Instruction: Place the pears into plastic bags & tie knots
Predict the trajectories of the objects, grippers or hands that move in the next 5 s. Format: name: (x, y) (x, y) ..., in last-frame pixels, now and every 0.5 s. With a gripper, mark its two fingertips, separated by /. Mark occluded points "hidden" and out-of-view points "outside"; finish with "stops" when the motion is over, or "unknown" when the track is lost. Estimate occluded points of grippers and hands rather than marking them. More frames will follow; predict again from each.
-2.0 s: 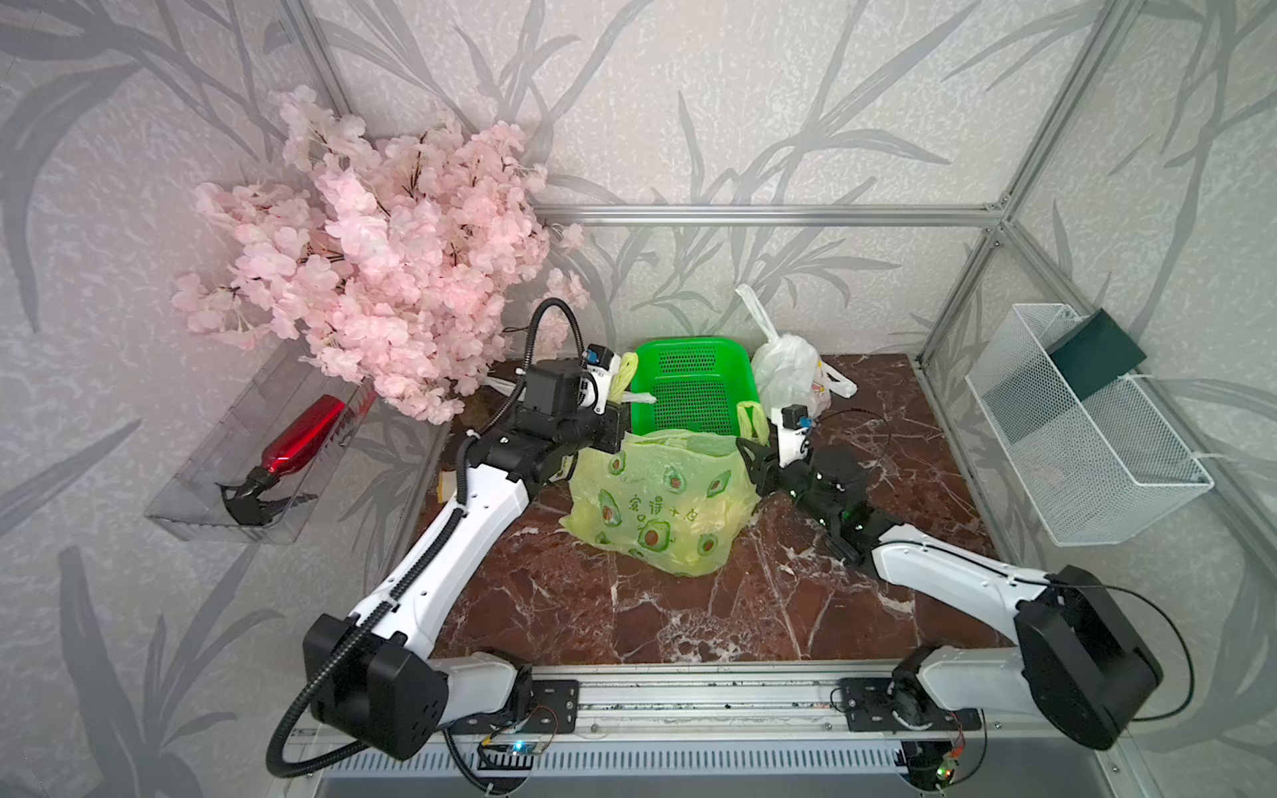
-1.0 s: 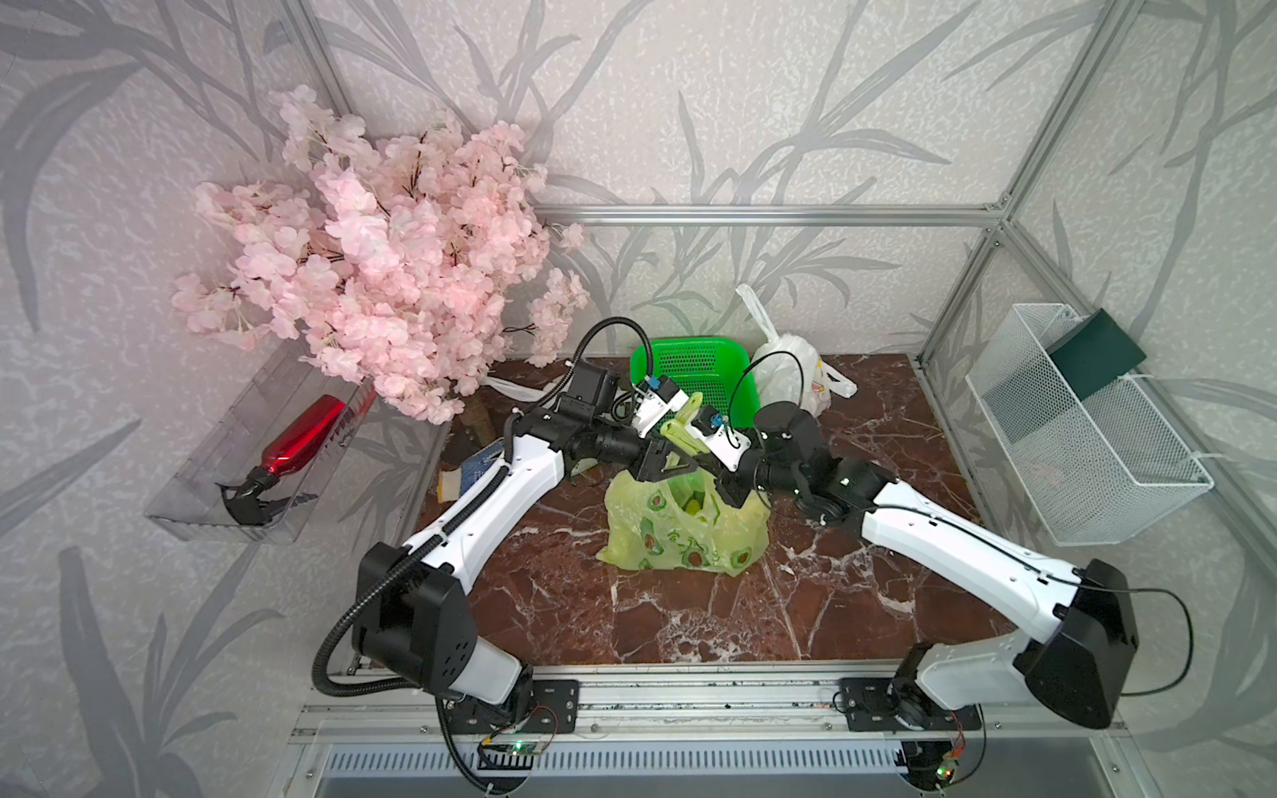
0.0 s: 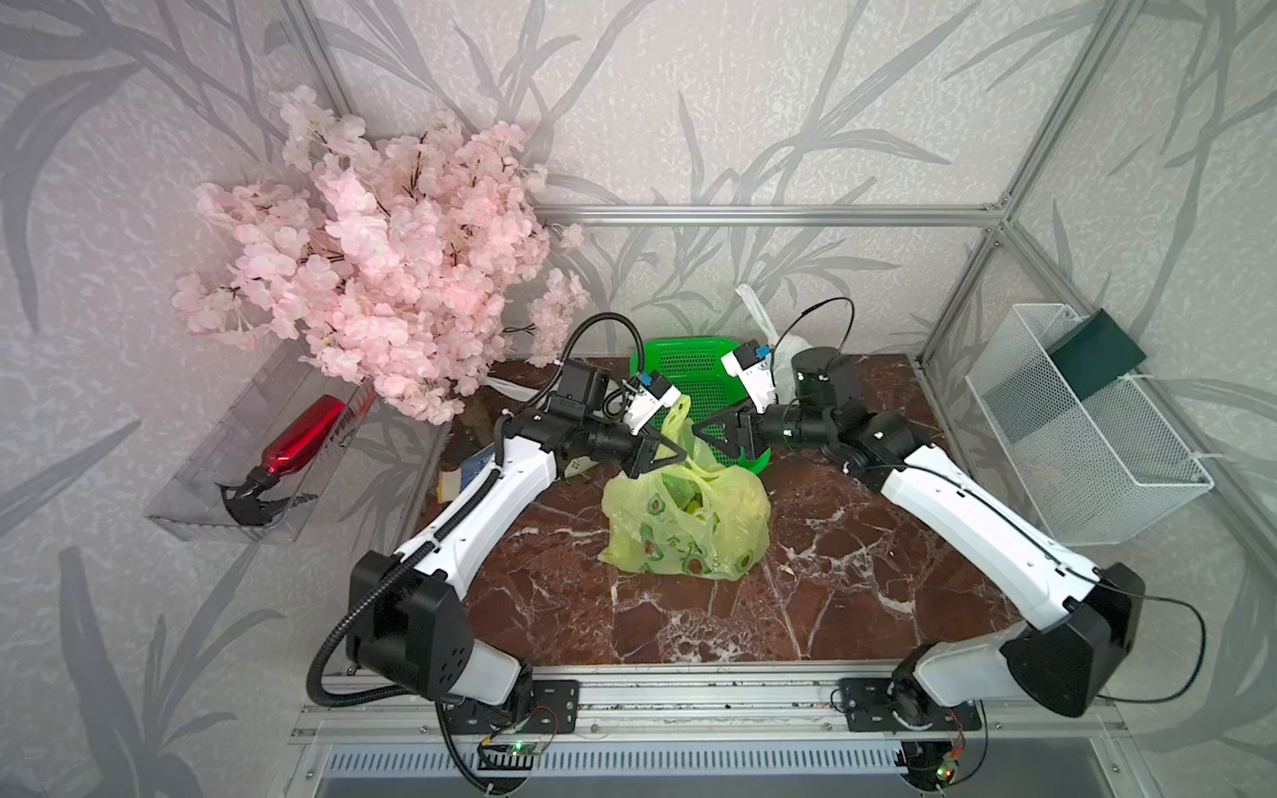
robot's left gripper: (685, 455)/(686, 456) (686, 457)/(686, 457) (678, 457)/(681, 461) (675, 457)/(675, 458) (668, 468)/(669, 468) (662, 468)/(671, 475) (668, 474)/(674, 478) stops
robot's right gripper: (693, 430)/(708, 419) (673, 414)/(685, 412) (688, 412)/(689, 412) (700, 456)/(700, 456) (673, 488)/(673, 488) (676, 494)/(676, 494) (674, 496)/(674, 496) (681, 508)/(688, 503) (680, 482)/(692, 456) (677, 498)/(684, 471) (678, 482)/(678, 481)

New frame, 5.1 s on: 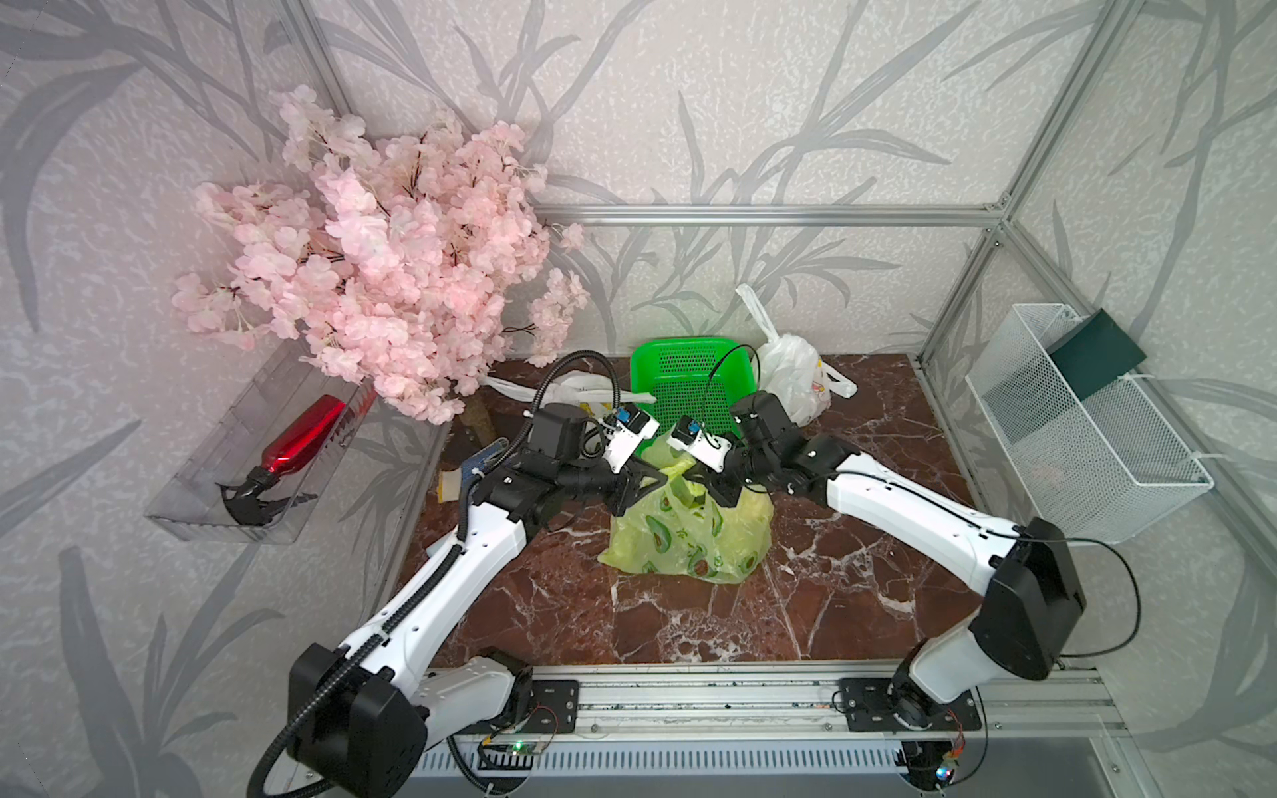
robot's left gripper: (661, 473)/(666, 478) (684, 511)/(688, 519) (638, 428)/(646, 434) (681, 482)/(689, 489) (638, 446)/(652, 455) (656, 454)/(666, 460) (667, 459)/(667, 460) (642, 455)/(642, 455) (642, 454)/(643, 454) (643, 455)/(644, 455) (612, 463)/(613, 463)
robot's right gripper: (682, 476)/(682, 476) (672, 449)/(672, 449) (683, 438)/(683, 438) (681, 438)/(682, 437) (675, 443)/(675, 443) (670, 447)/(670, 447) (670, 447)/(670, 445) (713, 440)/(720, 437) (670, 477)/(688, 465) (657, 485)/(671, 476) (727, 479)/(727, 479)

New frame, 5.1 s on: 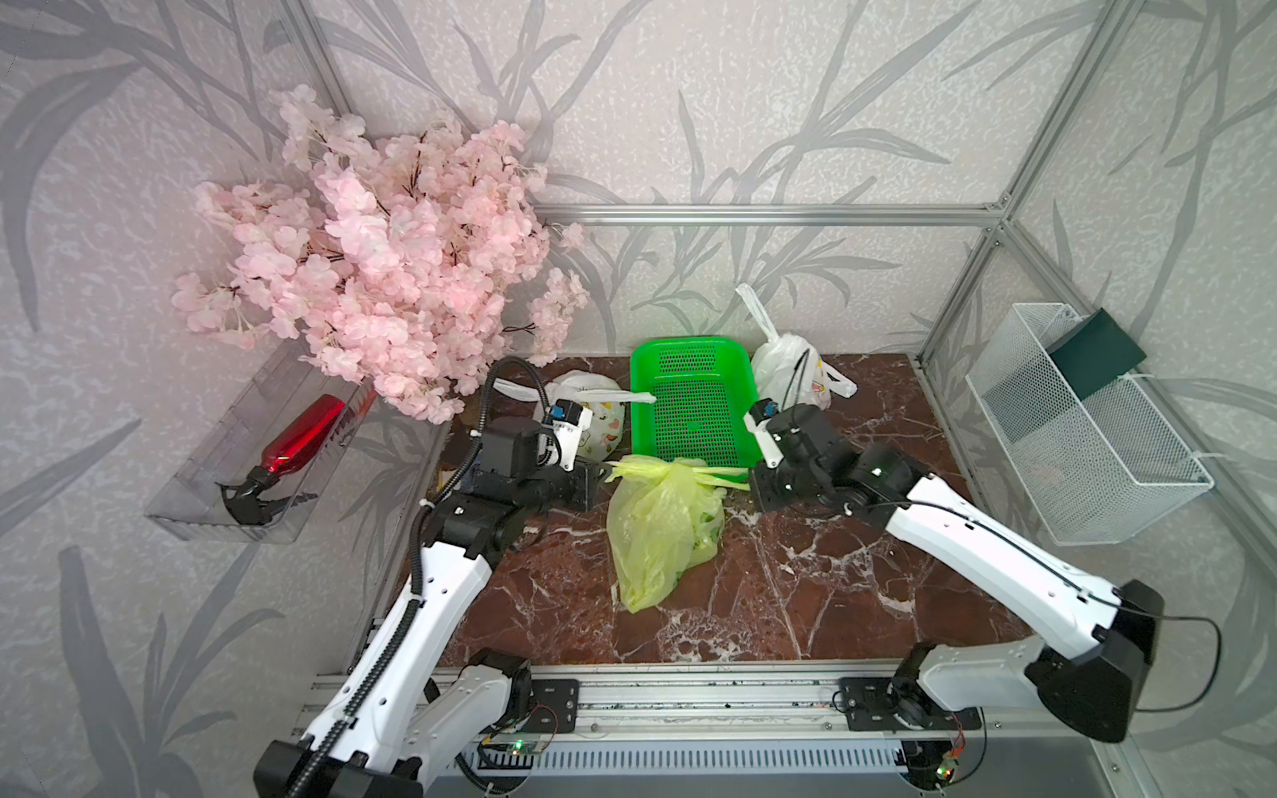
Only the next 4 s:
yellow-green plastic bag with pears: (664, 525) (685, 531) (677, 550) (711, 550) (822, 502) (822, 478) (826, 471) stops
robot's left gripper: (605, 467)/(606, 467) (580, 501)/(581, 501) (562, 467)/(584, 467) (558, 467)/(581, 467) (555, 461)/(578, 460) (497, 475)/(534, 466) (482, 488)/(518, 476) (490, 473)/(539, 461) unknown
robot's right gripper: (749, 477)/(749, 477) (795, 500)/(795, 500) (683, 514)/(722, 490) (718, 532)/(719, 532) (840, 475)/(841, 475) (831, 475)/(881, 478) (825, 472)/(874, 470) (826, 466)/(875, 465) unknown

